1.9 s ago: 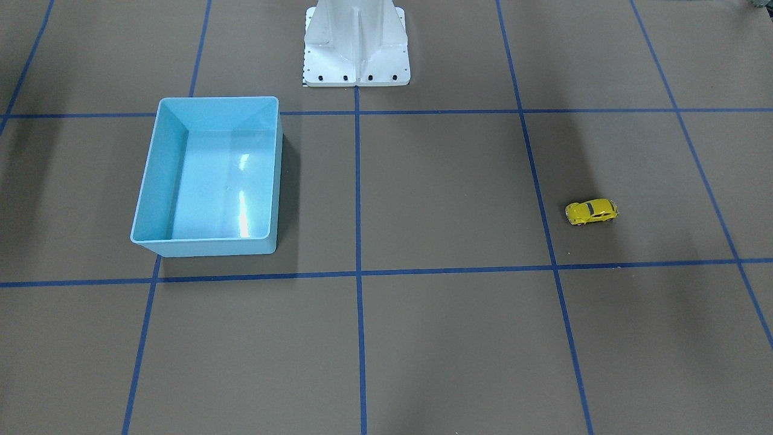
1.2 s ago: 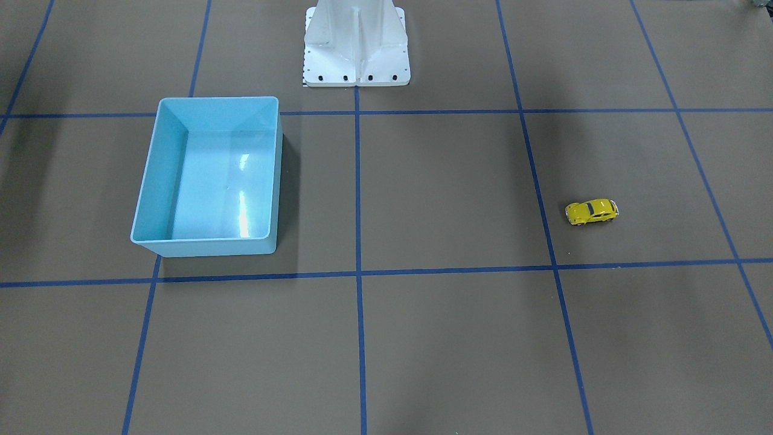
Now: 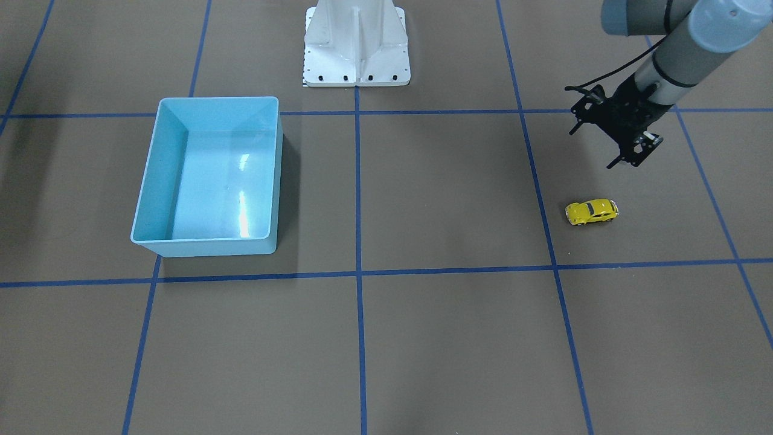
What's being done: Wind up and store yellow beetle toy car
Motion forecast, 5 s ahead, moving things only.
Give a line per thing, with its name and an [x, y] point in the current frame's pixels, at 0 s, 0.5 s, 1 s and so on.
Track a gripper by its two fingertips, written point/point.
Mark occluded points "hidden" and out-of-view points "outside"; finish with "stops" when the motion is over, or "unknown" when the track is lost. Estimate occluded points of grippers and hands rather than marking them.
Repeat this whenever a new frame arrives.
yellow beetle toy car: [592, 211] [592, 211] [592, 211] [592, 211] [592, 211] [592, 211] [592, 211] [592, 211] [587, 210] [572, 207] [557, 203]
robot's left gripper: [608, 166]/[573, 136] [588, 177]/[563, 144] [599, 192]/[587, 156] [599, 212]/[589, 178] [601, 221]/[589, 187] [596, 231]/[582, 199] [593, 234]/[580, 202] [589, 233]/[576, 201] [589, 230]/[578, 205] [579, 222]/[571, 203] [557, 217]/[552, 197]

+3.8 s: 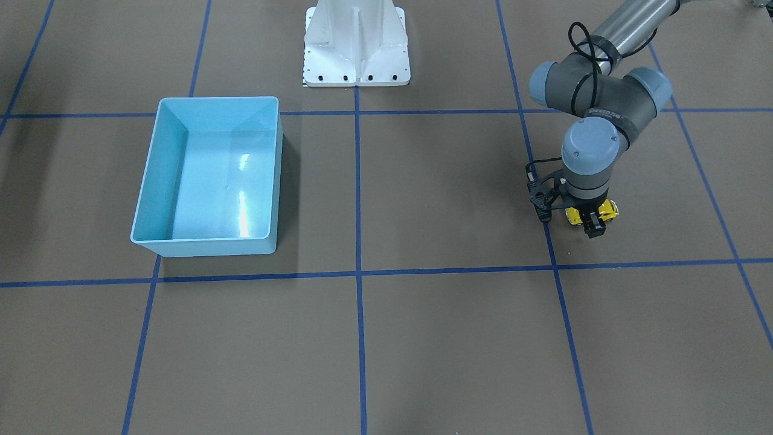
yellow beetle toy car: [592, 211] [577, 208] [562, 204] [547, 201] [512, 191] [508, 190] [508, 191] [510, 191] [515, 190] [519, 189] [524, 188]
robot's left gripper: [590, 232]/[577, 203] [583, 224]/[575, 205] [565, 217]/[559, 198] [540, 214]/[536, 194] [502, 202]/[500, 183] [498, 201]/[497, 182] [496, 202]/[496, 183] [501, 202]/[500, 184] [505, 201]/[505, 183] stops

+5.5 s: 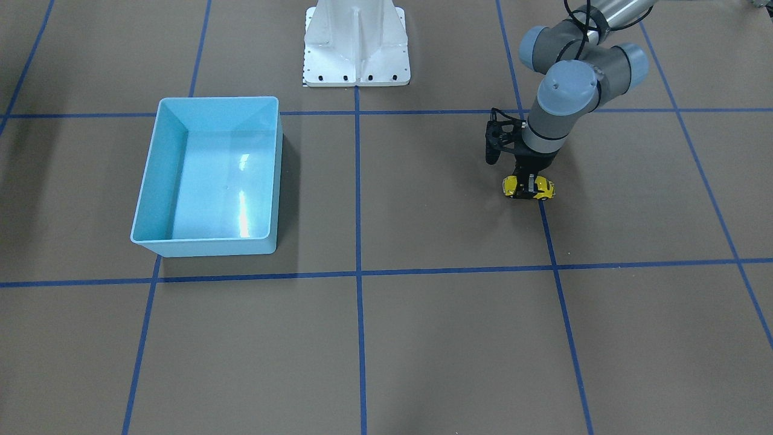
yellow beetle toy car: [528, 187] [537, 187] [545, 185] [553, 184] [560, 182] [568, 181] [575, 181] [584, 180] [592, 180] [600, 180] [603, 180]
robot's left gripper: [516, 199]/[516, 181] [526, 198]/[525, 179] [532, 197]/[532, 179] [539, 195]/[538, 177] [548, 193]/[548, 175] [555, 193]/[555, 175] [562, 191]/[562, 173] [571, 189]/[571, 171] [578, 188]/[579, 170] [586, 188]/[586, 171] [601, 192]/[601, 174]

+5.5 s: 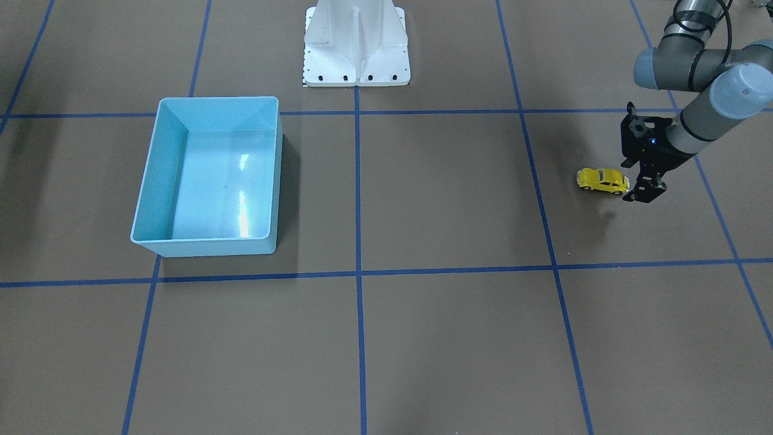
yellow beetle toy car: [603, 180] [440, 155] [367, 140] [320, 130] stops
robot's left gripper: [625, 199]/[623, 171] [696, 213]/[682, 178] [744, 211]/[711, 179] outside/[736, 180] outside/[761, 165] outside outside outside outside stops
robot's right gripper: outside outside outside outside outside outside outside [24, 176]/outside [168, 149]/[116, 182] [260, 111]/[230, 151] [319, 75]/[309, 115]

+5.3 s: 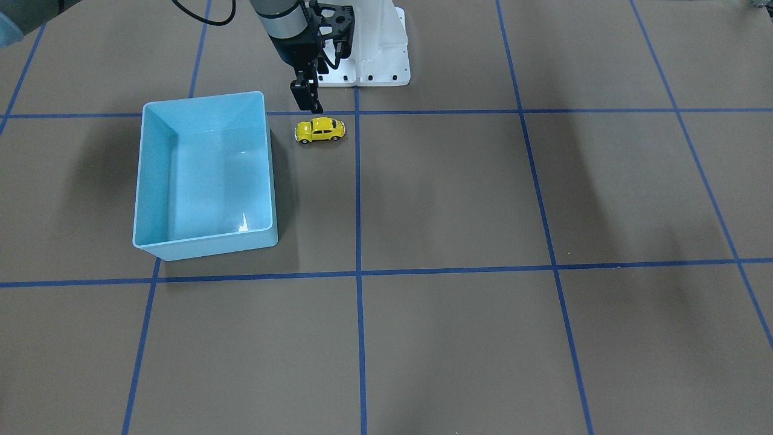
yellow beetle toy car: [320, 130] [320, 130] [320, 130] [320, 130] [320, 130] [320, 131] [320, 131] [308, 137] [278, 148] [249, 160] [232, 167]
robot's right gripper: [325, 76]/[320, 112] [322, 86]/[318, 118] [320, 95]/[319, 125] [318, 105]/[319, 134] [321, 113]/[323, 142] [322, 116]/[323, 145] [324, 121]/[325, 145] [326, 122]/[327, 137] [332, 121]/[333, 137] [255, 149]/[258, 169] [207, 163]/[209, 182]

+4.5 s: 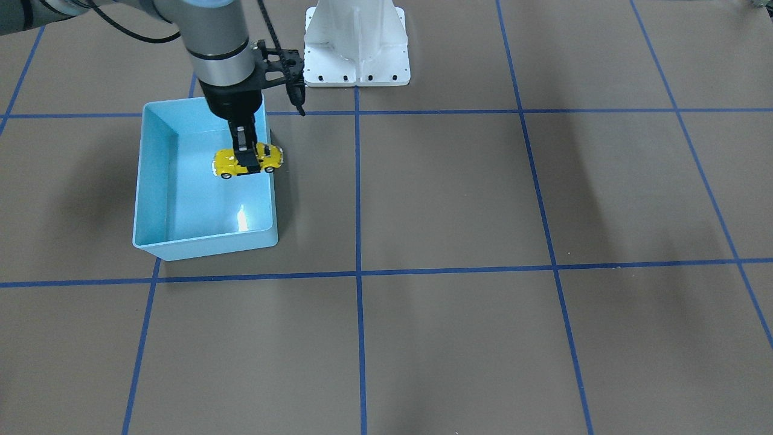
yellow beetle toy car: [248, 161] [231, 167] [215, 174] [203, 179] stops
robot's right gripper: [252, 150]/[255, 169] [206, 164]/[208, 182] [203, 174]/[205, 193] [210, 169]/[211, 187] [216, 162]/[217, 180] [213, 150]/[215, 182] [206, 145]/[207, 183] [137, 160]/[112, 203] outside outside outside

